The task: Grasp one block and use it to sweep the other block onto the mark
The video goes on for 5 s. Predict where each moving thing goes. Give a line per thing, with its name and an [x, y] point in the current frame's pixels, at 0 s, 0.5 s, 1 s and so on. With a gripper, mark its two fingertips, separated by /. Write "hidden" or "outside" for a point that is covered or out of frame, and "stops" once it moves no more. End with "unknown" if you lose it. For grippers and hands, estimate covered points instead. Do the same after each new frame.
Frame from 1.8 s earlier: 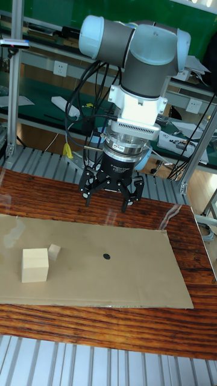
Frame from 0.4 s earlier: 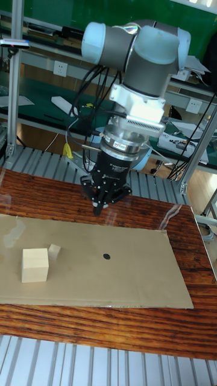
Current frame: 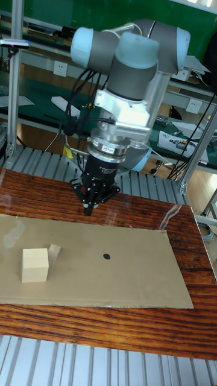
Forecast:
black two-finger gripper: [86, 215]/[89, 215] [85, 216]/[87, 217] [83, 217]/[86, 217] [78, 219]/[90, 220] [61, 223]/[84, 223] [44, 226]/[76, 225] [39, 229]/[72, 228] [34, 232]/[68, 231] [32, 234]/[68, 233] [32, 236]/[70, 236] [30, 240]/[69, 240]

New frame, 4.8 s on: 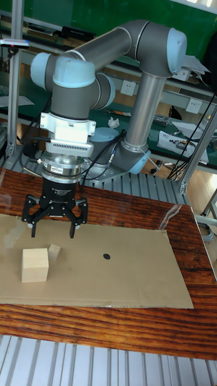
large wooden block: [35, 265] [35, 265] [35, 265] [35, 265] [35, 265] [35, 265] [35, 265] [36, 265] [36, 264] [36, 262] [36, 261]
black two-finger gripper: [33, 237]/[72, 237] [25, 244]/[64, 244] [17, 251]/[56, 251] [16, 254]/[55, 253] [16, 258]/[55, 256] [17, 264]/[56, 262] [20, 267]/[54, 264] [21, 269]/[52, 265] [22, 267]/[50, 264] [22, 264]/[50, 261] [21, 261]/[50, 257]

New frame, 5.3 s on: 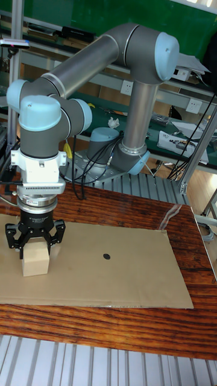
large wooden block: [36, 259] [38, 255] [38, 253] [36, 252] [34, 251] [32, 252] [35, 252] [39, 251] [41, 252] [45, 253] [48, 254]
small wooden block: [54, 252] [55, 251] [56, 251] [56, 250] [56, 250] [56, 250] [57, 251] [57, 251] [58, 251] [61, 251] [64, 250]
black two-finger gripper: [21, 259]/[49, 255] [24, 255]/[51, 252] [24, 253]/[51, 249] [22, 252]/[49, 249] [20, 251]/[48, 248] [19, 251]/[46, 249] [22, 251]/[49, 248] [25, 250]/[52, 248] [27, 251]/[55, 249] [31, 252]/[58, 250] [34, 253]/[61, 251]

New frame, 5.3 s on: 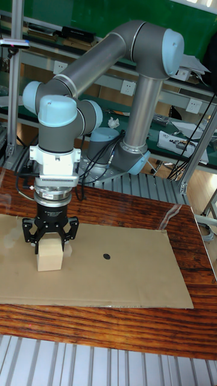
large wooden block: [50, 254] [53, 252] [56, 249] [58, 247] [57, 245] [57, 243] [58, 243] [59, 244] [62, 244] [66, 245] [70, 245]
small wooden block: [65, 250] [68, 250] [71, 249] [73, 249] [75, 248] [77, 247] [78, 247] [78, 247] [79, 248] [82, 248] [85, 249]
black two-finger gripper: [36, 254]/[63, 252] [40, 251]/[66, 249] [43, 248]/[70, 247] [45, 246]/[71, 245] [44, 244]/[70, 242] [44, 242]/[70, 240] [45, 242]/[71, 240] [47, 242]/[72, 241] [50, 243]/[75, 242] [54, 243]/[79, 243] [58, 244]/[83, 243]

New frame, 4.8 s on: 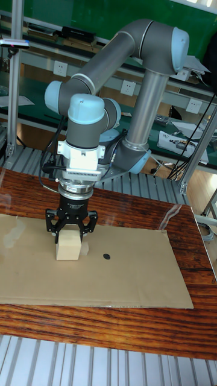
large wooden block: [68, 245] [73, 246] [77, 247] [81, 249] [85, 251] [89, 253] [92, 254] [93, 256] stops
small wooden block: [83, 248] [87, 249] [91, 250] [95, 251] [99, 253] [104, 254] [106, 255] [107, 255] stops
black two-finger gripper: [56, 243]/[81, 243] [60, 244]/[85, 244] [65, 245]/[90, 245] [68, 246]/[93, 247] [73, 248]/[98, 249] [78, 250]/[102, 251] [80, 252]/[105, 253] [81, 253]/[106, 254] [82, 254]/[108, 255] [81, 253]/[109, 254] [79, 252]/[111, 253]

